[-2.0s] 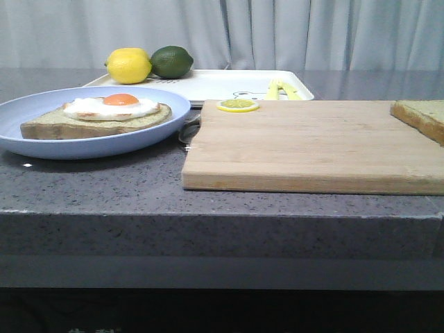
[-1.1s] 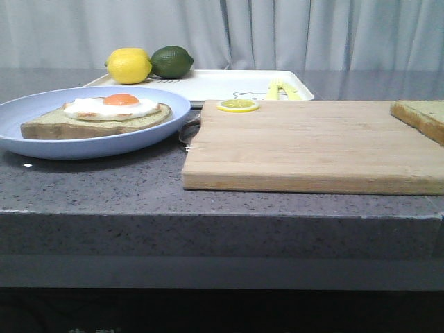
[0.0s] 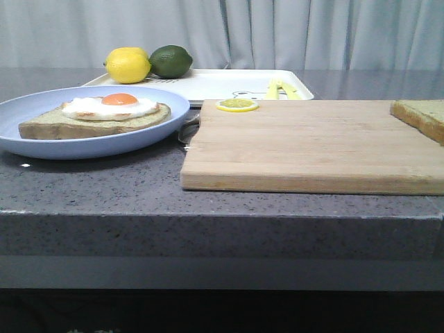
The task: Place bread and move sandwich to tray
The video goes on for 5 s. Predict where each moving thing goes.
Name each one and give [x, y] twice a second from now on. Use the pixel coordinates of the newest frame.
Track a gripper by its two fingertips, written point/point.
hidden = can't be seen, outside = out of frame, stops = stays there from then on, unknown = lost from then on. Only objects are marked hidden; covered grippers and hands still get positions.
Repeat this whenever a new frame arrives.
plain bread slice: [427, 118] [427, 118] [427, 118] [427, 118] [427, 118] [427, 118] [427, 117] [391, 83] [225, 11] [99, 44] [97, 95]
right gripper: outside outside outside outside outside outside outside outside outside [145, 19]/[154, 28] [137, 72]/[147, 88]

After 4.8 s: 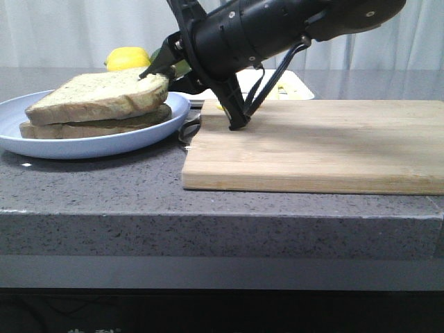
plain bread slice: [99, 97] [94, 93] [90, 90] [91, 95] [92, 96] [92, 96] [92, 96] [92, 96] [92, 96] [93, 96] [94, 88]
light blue plate: [89, 123] [89, 123] [89, 123] [89, 123] [89, 123] [89, 123] [89, 123] [89, 123] [89, 123] [89, 123] [89, 112]
left gripper: outside outside outside outside outside outside outside outside [48, 89]/[13, 112] [33, 107]/[13, 120] [26, 88]/[15, 97]
right gripper: [140, 76]/[150, 90] [132, 66]/[143, 84] [120, 53]/[141, 83] [238, 25]/[257, 52] outside outside outside outside outside outside outside

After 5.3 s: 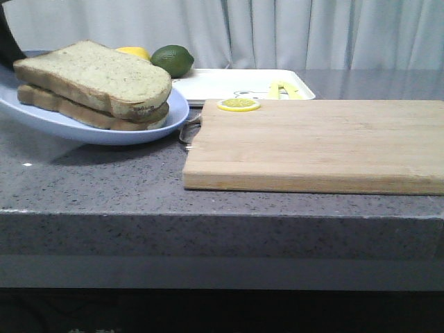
plain bread slice: [96, 80] [149, 6] [193, 38] [196, 51] [196, 55] [197, 63] stops
light blue plate: [89, 100] [144, 20] [189, 52] [191, 65] [192, 70] [193, 80] stops
bread slice with fried egg: [94, 102] [152, 21] [194, 57] [197, 69] [198, 73] [199, 79] stops
left gripper: [25, 65]/[15, 74] outside [142, 38]/[133, 44] [145, 52]/[135, 58] [146, 52]/[133, 60] [149, 40]/[131, 50] [151, 19]/[131, 31] outside outside outside outside

